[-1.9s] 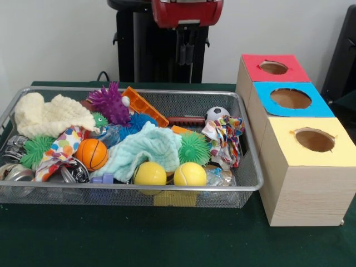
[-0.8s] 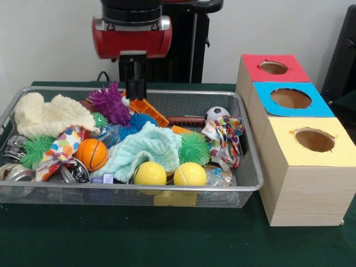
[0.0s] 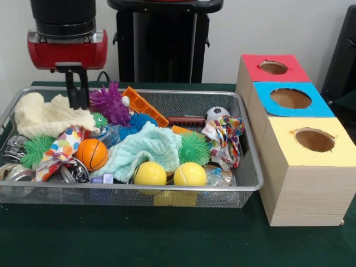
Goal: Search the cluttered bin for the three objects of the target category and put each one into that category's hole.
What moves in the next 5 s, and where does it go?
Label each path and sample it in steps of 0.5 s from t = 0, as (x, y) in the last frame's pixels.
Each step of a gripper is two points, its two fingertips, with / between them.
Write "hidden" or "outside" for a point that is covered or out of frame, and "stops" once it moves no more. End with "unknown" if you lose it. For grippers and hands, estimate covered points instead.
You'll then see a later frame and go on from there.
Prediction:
polka-dot paper sheet: (61, 151) (61, 151) (61, 151) (61, 151) (61, 152) (56, 155) (54, 155) (61, 151) (71, 146) (81, 135) (81, 135)
small orange basketball: (92, 155) (92, 155) (92, 155) (92, 155) (92, 155) (93, 155) (95, 155) (101, 155) (110, 154) (114, 151) (114, 151)
mint cloth: (142, 151) (142, 151) (142, 151) (142, 151) (142, 151) (143, 151) (144, 151) (148, 151) (153, 151) stops
yellow tennis ball: (150, 177) (150, 177) (150, 177) (150, 177) (150, 177) (150, 177) (151, 177) (154, 177) (159, 177) stops
crushed clear plastic bottle: (108, 136) (108, 136) (108, 136) (108, 136) (108, 136) (108, 136) (110, 135) (115, 134) (124, 130) (132, 121) (132, 121)
robot gripper: (75, 109)/(84, 108) (59, 105)/(69, 104) (56, 105)/(66, 105) (55, 107)/(64, 107) (59, 121)/(68, 120) (71, 138)/(79, 137) (80, 147)/(89, 146) (91, 150)/(99, 150) (109, 146)/(117, 145) (169, 125)/(176, 124) (210, 114)/(217, 112)

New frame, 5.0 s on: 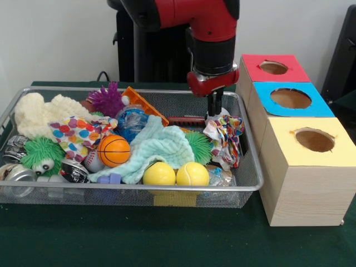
small orange basketball: (114, 151) (114, 151) (114, 151) (114, 151) (114, 151) (113, 151) (109, 152) (98, 158) stops
purple spiky toy: (108, 102) (108, 102) (108, 102) (108, 102) (108, 102) (108, 103) (108, 103) (112, 102) (118, 102) (128, 101) (140, 98)
yellow tennis ball: (192, 177) (192, 177) (192, 177) (192, 177) (192, 177) (192, 177) (192, 177) (193, 177) (193, 177) (196, 177) (201, 176)
crushed clear plastic bottle: (132, 121) (132, 121) (132, 121) (132, 121) (132, 121) (131, 121) (130, 120) (139, 119) (159, 120) (189, 115) (193, 115)
blue spiky toy: (136, 130) (136, 130) (136, 130) (136, 130) (136, 130) (136, 130) (133, 131) (132, 135) (138, 136) (149, 133) (156, 130)
green spiky ball: (195, 149) (195, 149) (195, 149) (195, 149) (195, 149) (195, 149) (195, 149) (195, 149) (197, 149) (201, 150) (206, 151)
robot gripper: (211, 116)/(218, 114) (200, 100)/(207, 98) (160, 77)/(167, 76) (133, 84)/(140, 84) (108, 109)/(116, 109) (92, 126)/(100, 125) (87, 144)/(95, 144) (99, 158)/(106, 157) (122, 155)/(129, 154) (152, 147)/(159, 145) (172, 138)/(179, 136)

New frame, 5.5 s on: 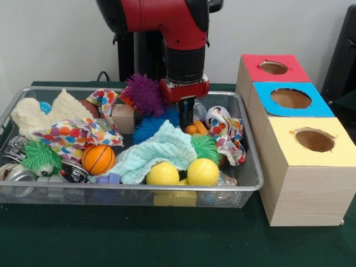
purple spiky toy: (146, 95) (152, 90) (151, 91) (146, 90) (167, 98) (175, 101) stops
crushed clear plastic bottle: (196, 113) (200, 104) (194, 121) stops
robot gripper: (183, 130)/(190, 129) (188, 116)/(195, 115) (170, 98)/(177, 97) (156, 91)/(163, 91) (135, 91)/(143, 91) (118, 89)/(126, 89) (79, 100)/(88, 99) (46, 112)/(55, 111) (34, 106)/(43, 106) (31, 103)/(60, 102) (35, 110)/(64, 109)

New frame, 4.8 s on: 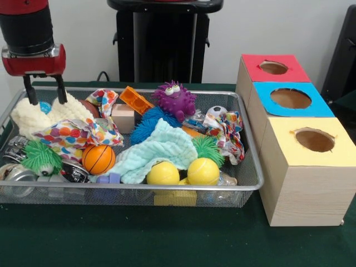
cream cloth: (50, 117) (50, 117) (54, 118) (56, 118) (58, 122) (59, 126) (60, 126) (67, 116) (83, 96) (92, 86) (105, 76)
polka-dot paper sheet: (78, 136) (78, 136) (78, 138) (78, 139) (78, 140) (77, 142) (76, 142) (76, 141) (77, 142) stops
robot gripper: (34, 104)/(63, 103) (36, 120)/(65, 118) (52, 120)/(78, 117) (58, 118)/(84, 115) (60, 128)/(86, 125) (62, 142)/(85, 139) (70, 143)/(82, 142) (79, 112)/(89, 110) (85, 76)/(96, 75) (88, 58)/(99, 58) (98, 43)/(109, 43)

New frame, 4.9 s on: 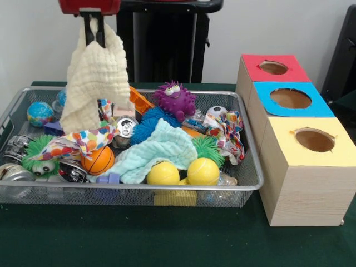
cream cloth: (97, 80) (136, 60) (172, 58) (175, 70) (174, 85) (173, 92) (171, 95) stops
polka-dot paper sheet: (77, 144) (77, 144) (77, 144) (77, 144) (77, 144) (77, 144) (77, 144) (77, 144) (77, 144) (77, 146) (77, 152)
robot gripper: (90, 47)/(101, 47) (131, 28)/(142, 28) (168, 27)/(178, 26) (173, 45)/(183, 43) (172, 68)/(186, 65) (168, 75)/(188, 71) (160, 72)/(183, 69) (149, 66)/(172, 65) (125, 82)/(151, 81) (98, 113)/(127, 112) (83, 144)/(102, 142)

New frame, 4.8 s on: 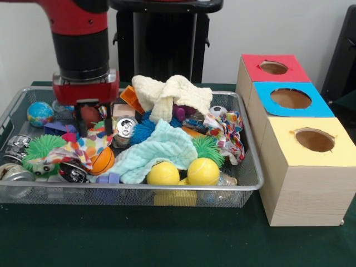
polka-dot paper sheet: (78, 150) (76, 155) (82, 151) (100, 141) (129, 133) (134, 133) stops
mint cloth: (154, 152) (154, 152) (154, 152) (151, 152) (146, 153) stops
robot gripper: (83, 137)/(110, 135) (82, 154)/(91, 153) (92, 152)/(101, 151) (126, 140)/(134, 139) (182, 125)/(189, 123) (186, 114)/(193, 112) (166, 105)/(174, 104) (138, 102)/(146, 101) (104, 110)/(111, 108) (93, 115)/(101, 113) (97, 118)/(105, 117)

